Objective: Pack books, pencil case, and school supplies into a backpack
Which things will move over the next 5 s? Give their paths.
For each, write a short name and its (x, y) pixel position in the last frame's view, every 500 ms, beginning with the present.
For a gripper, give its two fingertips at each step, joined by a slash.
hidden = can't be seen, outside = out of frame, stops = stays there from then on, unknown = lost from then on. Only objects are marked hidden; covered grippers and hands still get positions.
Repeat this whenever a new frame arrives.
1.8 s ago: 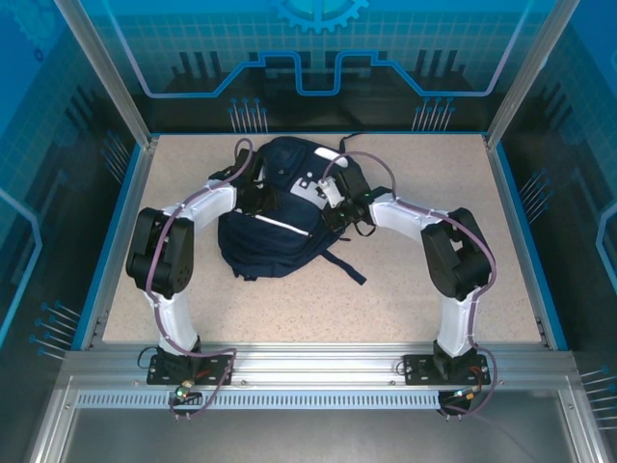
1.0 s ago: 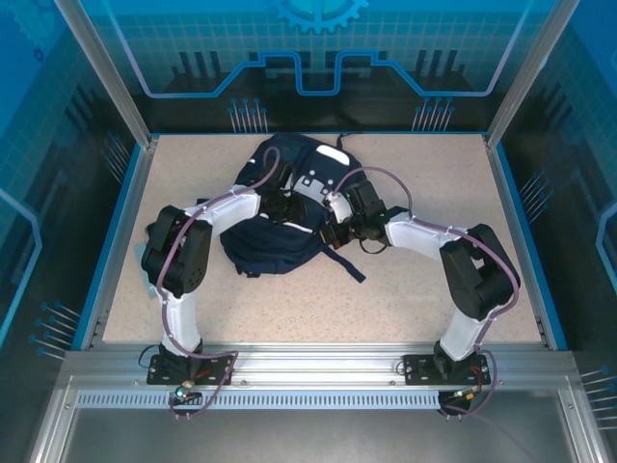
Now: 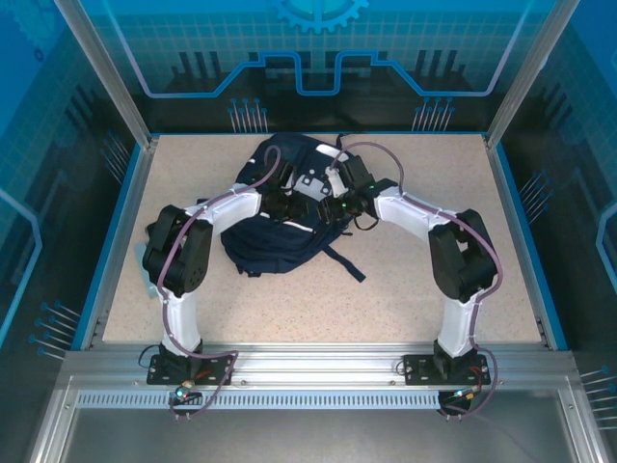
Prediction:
left gripper: (296, 218)/(305, 209) (296, 218)/(305, 209) (296, 218)/(305, 209) (297, 218)/(305, 209) (296, 218)/(304, 209) (290, 217)/(298, 208) (281, 216)/(289, 208) stops
right gripper: (319, 208)/(325, 223) (315, 211)/(321, 224) (319, 212)/(325, 225) (320, 220)/(326, 232) (316, 231)/(322, 243) (311, 213)/(317, 227) (307, 217)/(316, 227) (309, 219)/(318, 228) (314, 221)/(321, 229) (318, 222)/(323, 230) (317, 225)/(322, 232)

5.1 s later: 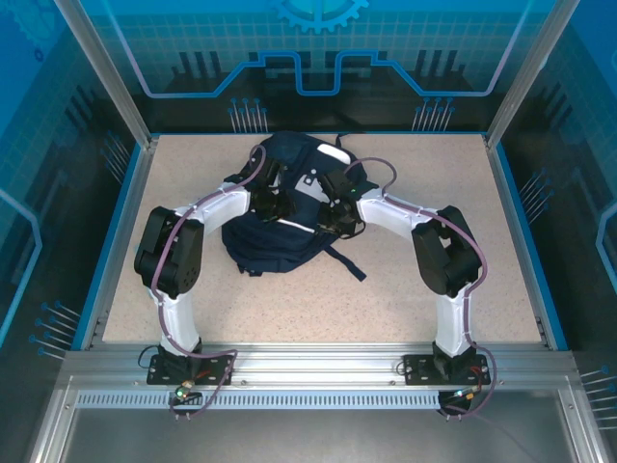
left gripper: (284, 216)/(292, 208) (284, 216)/(292, 208) (286, 216)/(294, 209) (298, 223)/(305, 215) (307, 229)/(313, 221) (306, 224)/(311, 215) (305, 225)/(308, 214) (307, 249)/(307, 241) (310, 244)/(310, 238) (310, 243)/(310, 235) (309, 242)/(308, 233)
right gripper: (317, 226)/(322, 232) (319, 227)/(323, 232) (320, 229)/(325, 234) (321, 234)/(324, 241) (314, 241)/(315, 248) (317, 240)/(318, 250) (328, 235)/(331, 249) (331, 230)/(340, 244) (322, 226)/(331, 238) (321, 232)/(331, 244) (321, 236)/(332, 247)

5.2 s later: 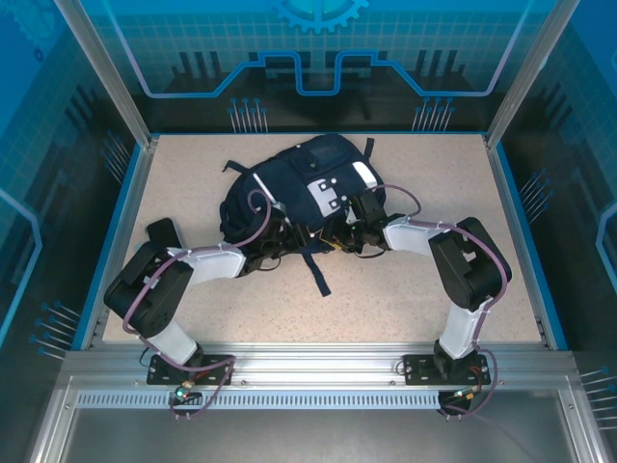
navy blue backpack: (301, 198) (301, 197) (301, 197) (302, 198) (310, 203) (317, 207) (323, 212) (324, 212) (327, 214) (334, 217) (341, 221)
left gripper: (308, 241)/(308, 232) (314, 238)/(312, 231) (310, 239)/(309, 232) (308, 240)/(308, 235) (318, 246)/(318, 240) (327, 251)/(328, 246) (342, 254)/(343, 248) (340, 255)/(340, 250) (327, 262)/(328, 257) (337, 262)/(338, 257) (348, 263)/(349, 258)
right gripper: (321, 236)/(332, 247) (321, 236)/(332, 247) (322, 237)/(332, 247) (325, 237)/(334, 247) (335, 235)/(349, 249) (344, 233)/(363, 251) (348, 240)/(366, 259) (347, 241)/(360, 255) (354, 241)/(362, 250) (360, 242)/(371, 258) (365, 243)/(381, 265)

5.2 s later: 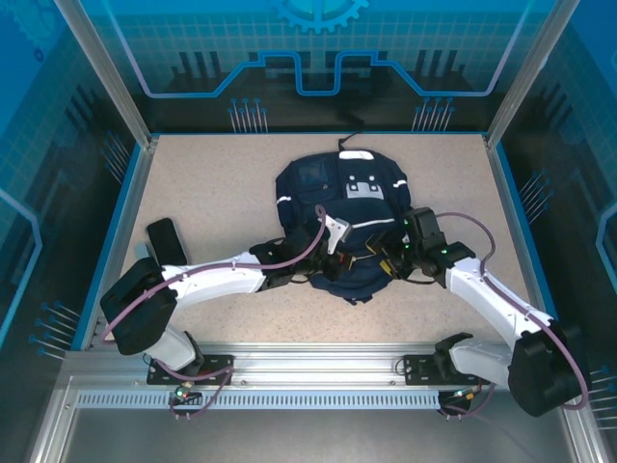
navy blue backpack: (344, 222) (344, 222) (344, 221) (337, 214) (328, 205) (324, 202) stops
black smartphone: (168, 245) (168, 245) (168, 245) hidden hidden (170, 250) (179, 246) (192, 245) (196, 250) (194, 250) (210, 241)
left gripper: (352, 263)/(353, 258) (332, 263)/(333, 258) (305, 249)/(306, 244) (265, 247)/(271, 237) (222, 248)/(234, 234) (188, 253)/(212, 235) (184, 251)/(217, 231) (187, 255)/(226, 232) (187, 266)/(225, 240) (192, 270)/(223, 247) (211, 264)/(231, 245)
right gripper: (367, 244)/(385, 268) (371, 245)/(382, 260) (374, 245)/(383, 258) (354, 238)/(369, 253) (330, 230)/(350, 247) (318, 228)/(344, 244) (315, 229)/(343, 244) (314, 230)/(342, 245) (312, 233)/(341, 247) (313, 232)/(342, 246) (321, 224)/(347, 239)

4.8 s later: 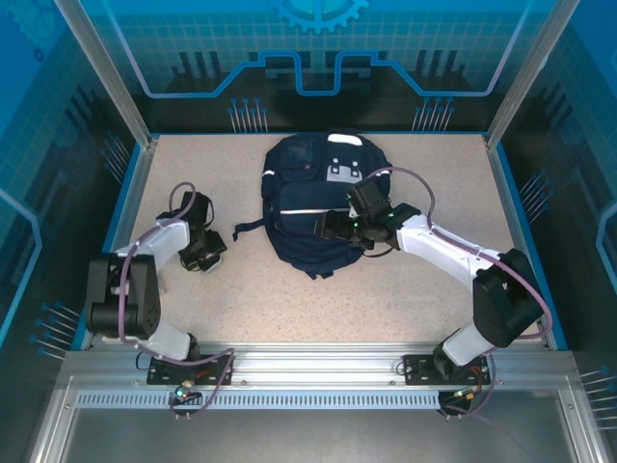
navy blue backpack: (324, 202) (324, 202) (324, 202) (322, 200) (318, 198) (312, 197) (311, 200) stops
black smartphone: (197, 248) (230, 230) (243, 231) (247, 232) (268, 241) (293, 254) (303, 245) (313, 237) (318, 232) stops
left gripper: (193, 267)/(221, 248) (238, 259)/(246, 240) (254, 259)/(258, 241) (258, 261)/(262, 243) (277, 271)/(280, 252) (299, 286)/(302, 267) (310, 274)/(314, 255) (320, 264)/(326, 246) (326, 262)/(330, 243) (317, 268)/(319, 248) (312, 267)/(313, 249)
right gripper: (316, 230)/(345, 242) (328, 216)/(351, 233) (341, 212)/(361, 233) (348, 217)/(361, 232) (344, 208)/(355, 220) (333, 192)/(344, 205) (331, 192)/(343, 205) (332, 194)/(344, 207) (335, 201)/(346, 213) (335, 206)/(347, 218) (335, 207)/(346, 219)

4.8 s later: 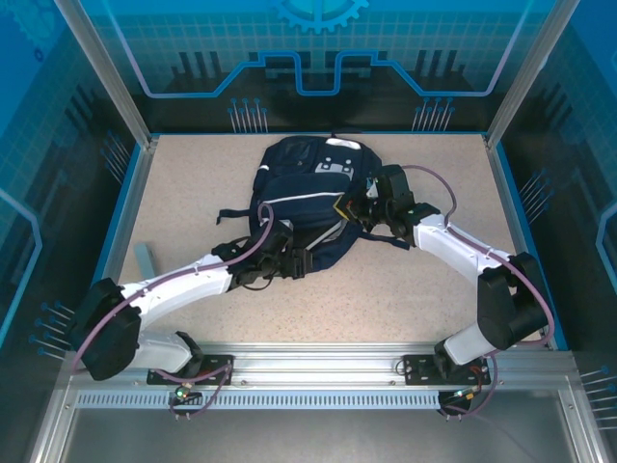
navy blue backpack: (312, 203) (312, 203) (312, 203) (320, 208) (328, 211) stops
left gripper: (308, 272)/(308, 254) (320, 258)/(319, 243) (338, 246)/(336, 233) (322, 249)/(320, 234) (309, 241)/(307, 226) (298, 234)/(296, 219) (293, 235)/(292, 219) (292, 240)/(292, 226) (285, 237)/(286, 226) (276, 231)/(281, 222) (273, 230)/(280, 223)
right gripper: (335, 206)/(346, 219) (335, 207)/(346, 219) (336, 209)/(348, 221) (353, 211)/(364, 222) (365, 221)/(385, 238) (362, 225)/(382, 248) (357, 220)/(376, 244) (360, 214)/(377, 235) (371, 209)/(387, 229) (364, 215)/(381, 233) (350, 225)/(368, 240)

